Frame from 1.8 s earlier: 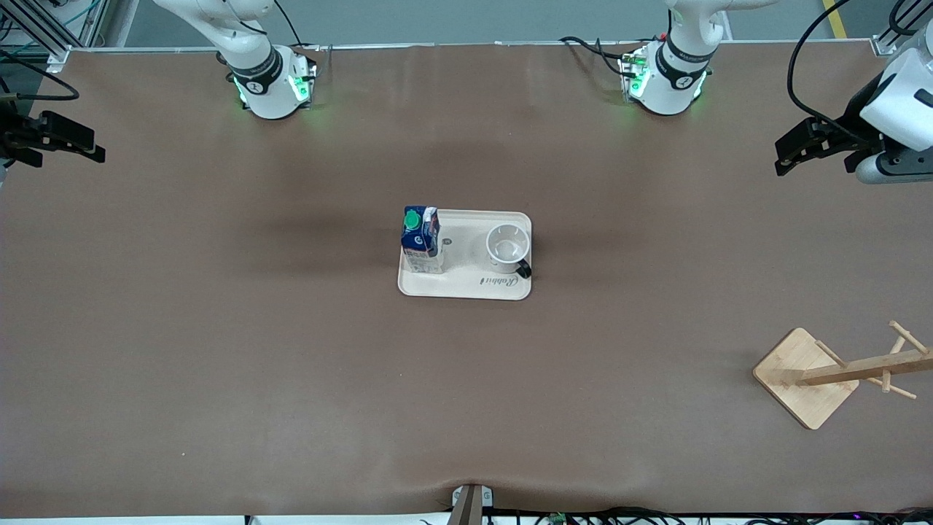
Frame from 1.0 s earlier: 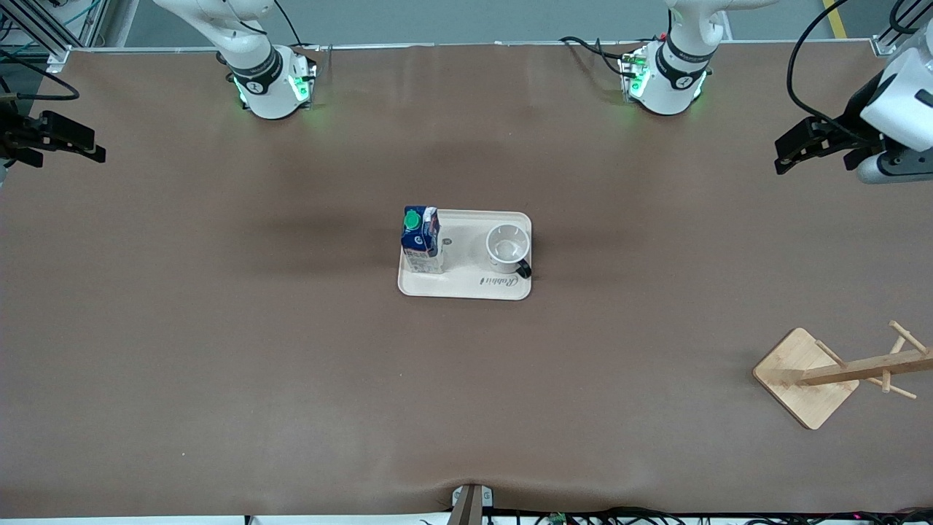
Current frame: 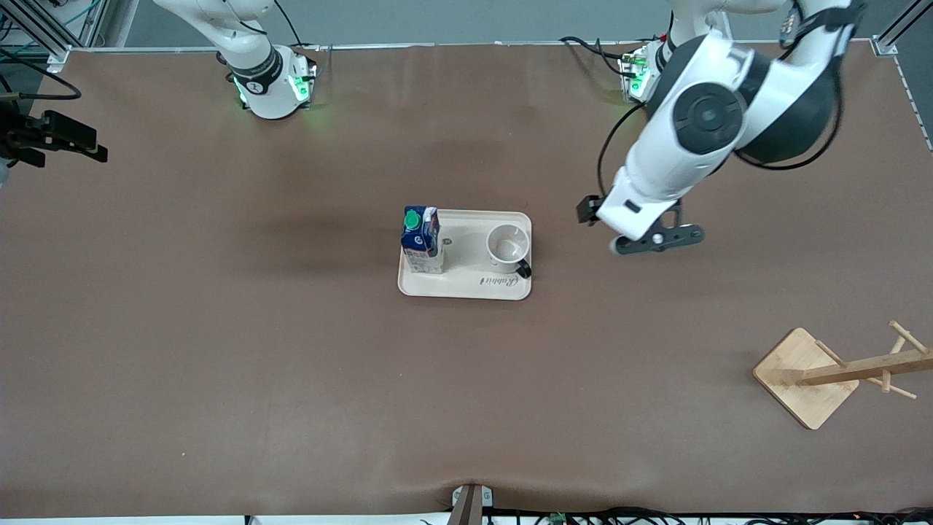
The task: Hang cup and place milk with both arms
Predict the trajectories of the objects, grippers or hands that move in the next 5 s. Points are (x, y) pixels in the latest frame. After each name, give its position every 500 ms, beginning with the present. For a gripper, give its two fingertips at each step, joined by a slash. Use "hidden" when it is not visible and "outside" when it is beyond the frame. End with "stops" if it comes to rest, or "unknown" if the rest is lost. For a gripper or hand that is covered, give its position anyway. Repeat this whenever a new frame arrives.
white smiley mug: (507, 248) (507, 248) (507, 248) (507, 248) (505, 250) (500, 256) (537, 260) (609, 255) (704, 246) (790, 246) (831, 266)
robot's left gripper: (592, 220)/(641, 212) (544, 243)/(586, 230) (516, 248)/(548, 233) (508, 252)/(534, 234) (510, 243)/(519, 236) (513, 244)/(516, 242) (550, 245)/(553, 243) (632, 247)/(636, 246) (736, 237)/(741, 237) (833, 240)/(838, 240) (882, 261)/(887, 262)
robot's right gripper: (48, 162)/(106, 157) (49, 162)/(106, 156) (49, 161)/(107, 156) (51, 162)/(108, 156) (59, 162)/(115, 155) (81, 173)/(135, 163) (111, 198)/(160, 186) (169, 218)/(215, 201) (278, 234)/(322, 224) (369, 222)/(412, 219) (392, 212)/(434, 209)

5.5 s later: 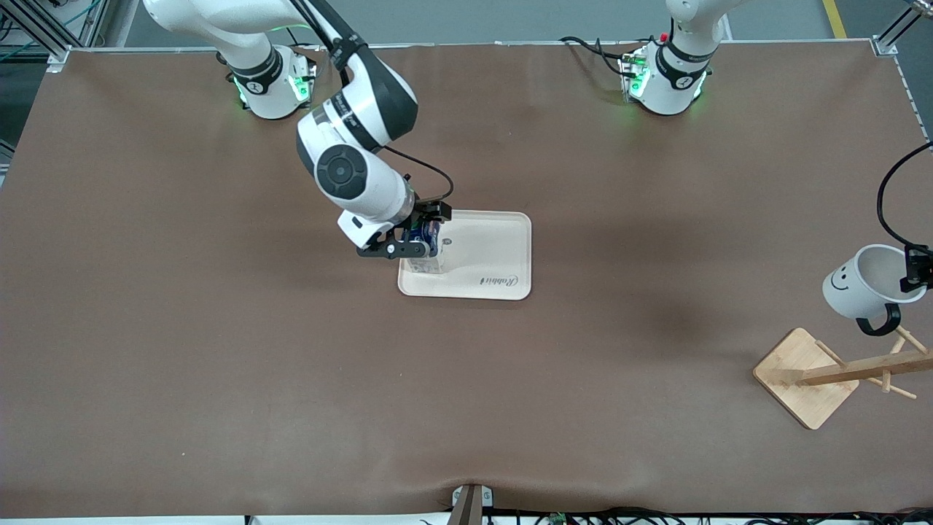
blue and white milk carton: (421, 239) (413, 242) (387, 249) (278, 269) (211, 268) (193, 262) stops
white smiley mug: (870, 286) (881, 289) (891, 293) (893, 300) (885, 319) (871, 349) (873, 340) stops
robot's left gripper: (905, 288)/(910, 289) (917, 290)/(922, 291) (930, 297)/outside (932, 303)/outside (927, 309)/outside (909, 306)/outside (857, 284)/(917, 286) (826, 266)/(885, 262) (821, 259)/(879, 254) (817, 243)/(878, 238) (822, 199)/(887, 192)
robot's right gripper: (400, 218)/(441, 217) (405, 224)/(427, 225) (376, 227)/(398, 230) (242, 250)/(266, 252) (176, 259)/(199, 258) (168, 253)/(190, 253) (169, 250)/(192, 250) (161, 247)/(204, 247) (126, 257)/(175, 253) (80, 266)/(141, 258) (54, 178)/(119, 169)

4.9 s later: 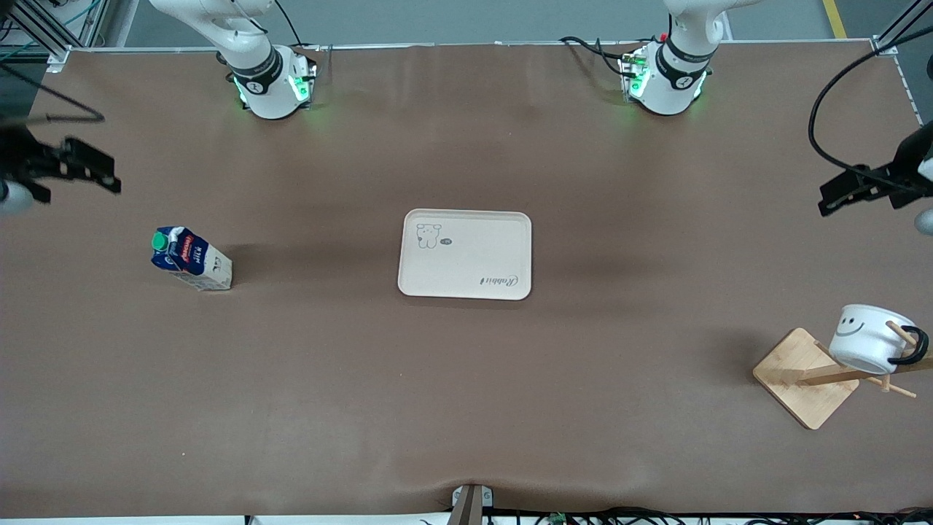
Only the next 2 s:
robot's left gripper: (824, 211)/(889, 204) (808, 178)/(873, 172) (798, 162)/(862, 156) (796, 155)/(860, 150) (791, 154)/(853, 151)
robot's right gripper: (54, 198)/(119, 189) (75, 165)/(135, 157) stops

